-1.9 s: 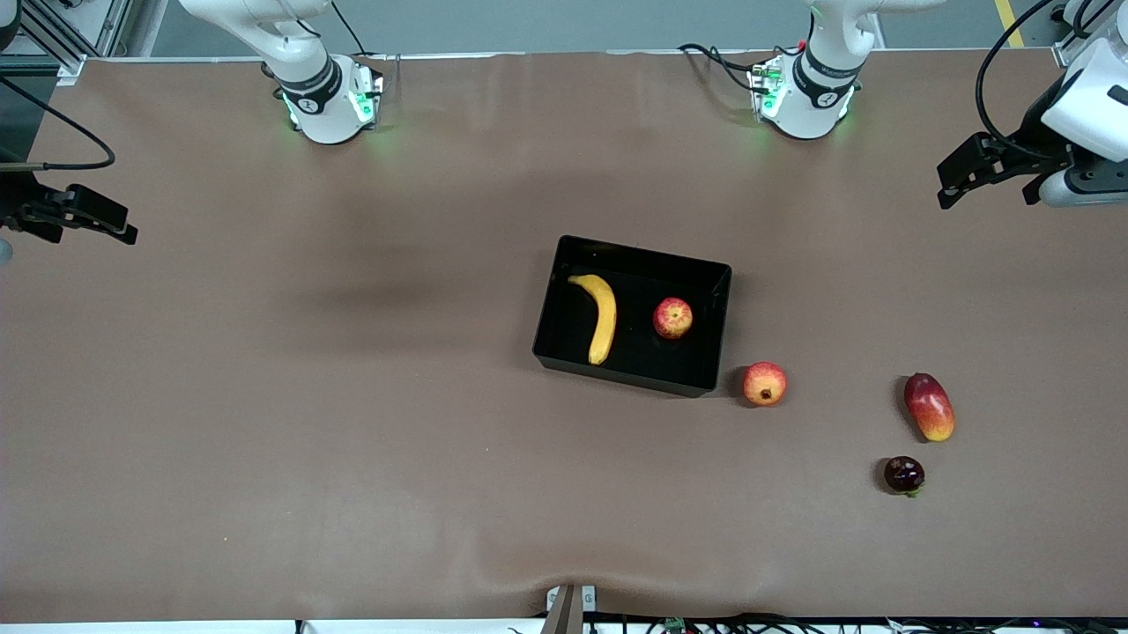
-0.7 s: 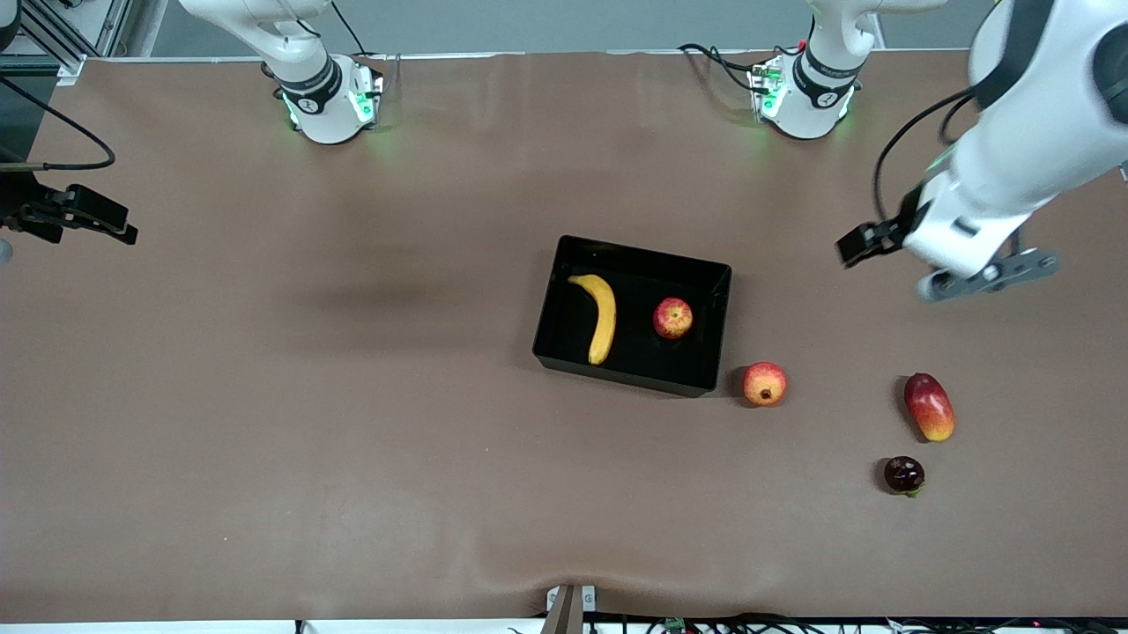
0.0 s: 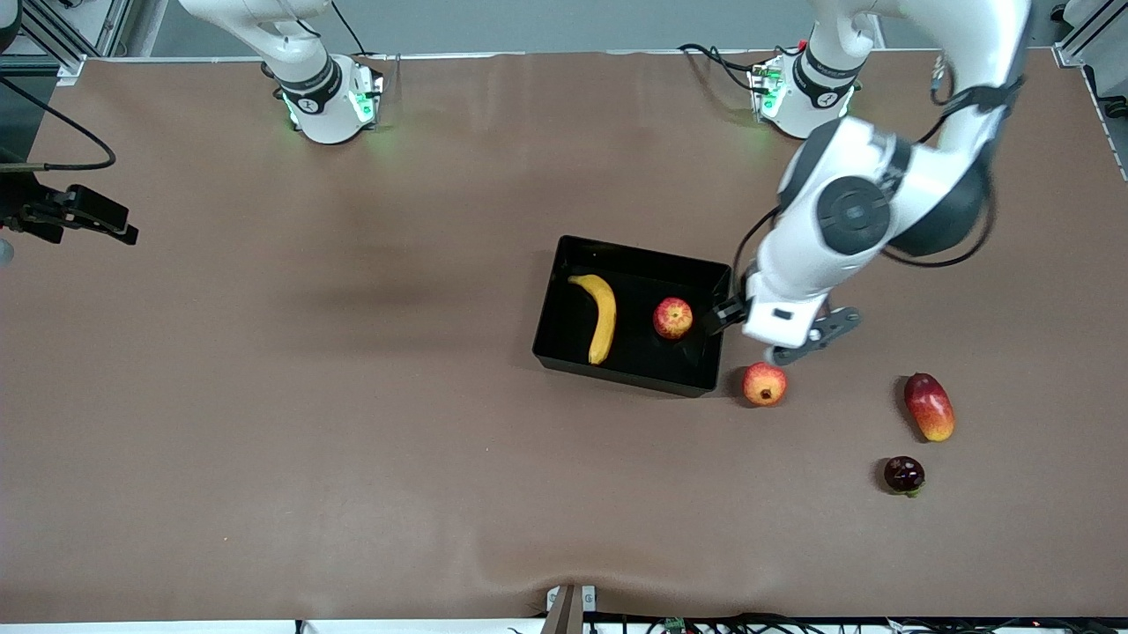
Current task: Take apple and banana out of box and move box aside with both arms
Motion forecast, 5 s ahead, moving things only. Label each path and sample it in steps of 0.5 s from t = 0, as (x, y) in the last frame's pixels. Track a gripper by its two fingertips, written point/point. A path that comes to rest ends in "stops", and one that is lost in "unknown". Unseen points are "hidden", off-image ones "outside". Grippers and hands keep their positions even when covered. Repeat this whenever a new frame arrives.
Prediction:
red apple: (671, 317) (671, 317) (671, 317) hidden hidden (703, 328) (758, 344) (853, 373) (846, 416) (831, 434) (821, 437)
robot's left gripper: (715, 325)/(764, 299) (670, 330)/(712, 306) (656, 331)/(696, 309) (649, 326)/(688, 306) (652, 327)/(682, 312) (663, 324)/(696, 306) (750, 348)/(788, 331) (835, 377)/(873, 364) (829, 420)/(863, 407) (815, 441)/(848, 429) (804, 440)/(835, 428)

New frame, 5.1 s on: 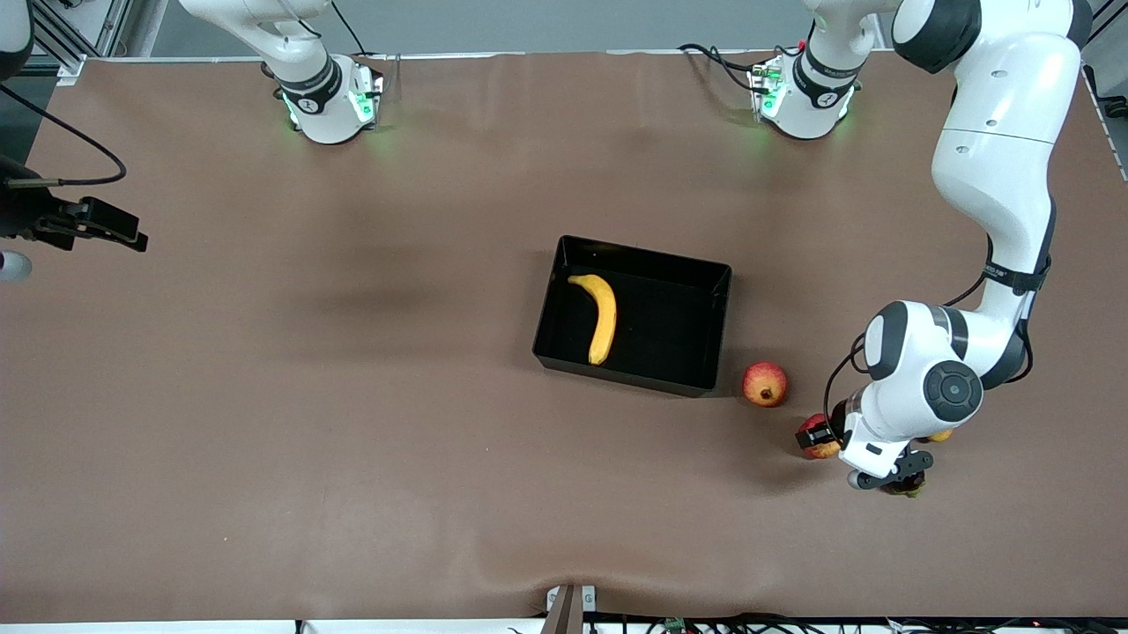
yellow banana: (599, 315) (599, 315) (599, 315) (599, 315) (599, 315) (599, 315) (599, 316) (599, 317) (599, 319) (602, 332) (634, 351)
robot's left gripper: (804, 440)/(836, 429) (801, 447)/(845, 431) (741, 396)/(794, 388) (628, 330)/(680, 330) (601, 321)/(647, 327) (589, 309)/(634, 316) (588, 307)/(631, 313) (590, 306)/(623, 310) (596, 310)/(613, 311) (593, 323)/(612, 324) (622, 341)/(643, 341)
robot's right gripper: (75, 244)/(143, 245) (108, 258)/(174, 257) (135, 266)/(200, 264) (138, 269)/(202, 268) (170, 316)/(231, 314) (242, 370)/(301, 366) (318, 361)/(373, 359) (336, 345)/(390, 346) (362, 328)/(413, 331) (379, 335)/(429, 341) (420, 331)/(469, 336)

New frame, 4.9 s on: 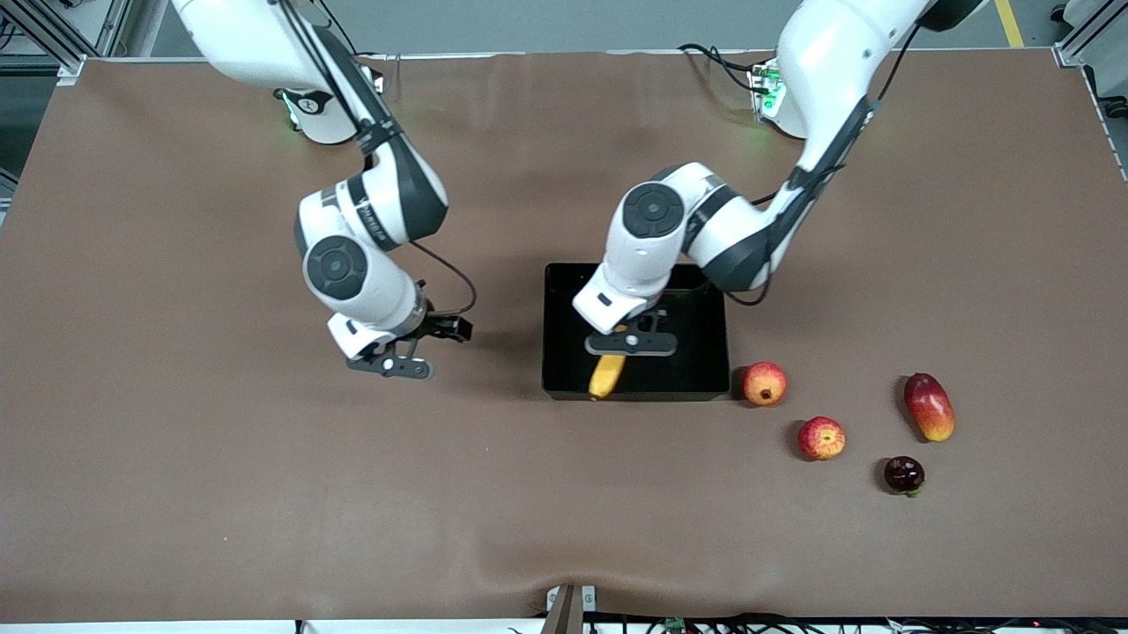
yellow banana: (610, 347) (693, 361) (799, 373) (852, 379) stops
black box: (636, 331) (634, 331) (634, 331) (634, 331) (636, 331) (636, 333) (591, 352) (469, 383) (329, 372) (257, 364) (226, 363)
robot's left gripper: (604, 337)/(624, 337) (684, 353)/(707, 351) (799, 372)/(821, 367) (852, 372)/(871, 364) (856, 379)/(875, 373) (848, 380)/(866, 374) (849, 386)/(882, 379) (873, 403)/(927, 390) (905, 390)/(968, 373) (913, 362)/(978, 341) (881, 322)/(953, 305)
robot's right gripper: (409, 330)/(458, 337) (448, 333)/(498, 335) (496, 331)/(544, 328) (522, 330)/(570, 327) (537, 330)/(578, 327) (556, 329)/(562, 329) (520, 344)/(522, 344) (377, 379)/(379, 379) (244, 375)/(245, 375) (183, 360)/(185, 360) (156, 354)/(158, 354)

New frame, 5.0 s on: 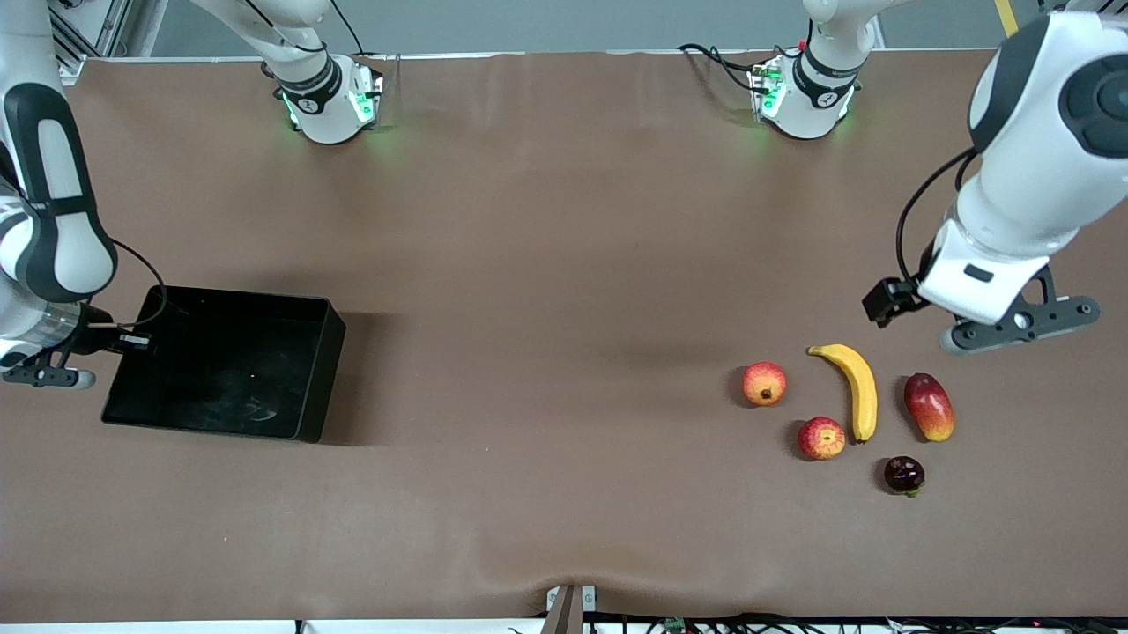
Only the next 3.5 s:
robot's left gripper: (881, 322)/(953, 305) (876, 292)/(951, 284) (904, 253)/(983, 251) (914, 225)/(992, 222) (926, 203)/(1004, 199) (938, 206)/(1016, 201) stops
robot's right gripper: (156, 354)/(158, 354) (173, 357)/(175, 357) (155, 366)/(174, 367) (110, 378)/(164, 374) (115, 307)/(174, 306) (64, 231)/(129, 233) (48, 215)/(117, 216) (16, 211)/(89, 214)

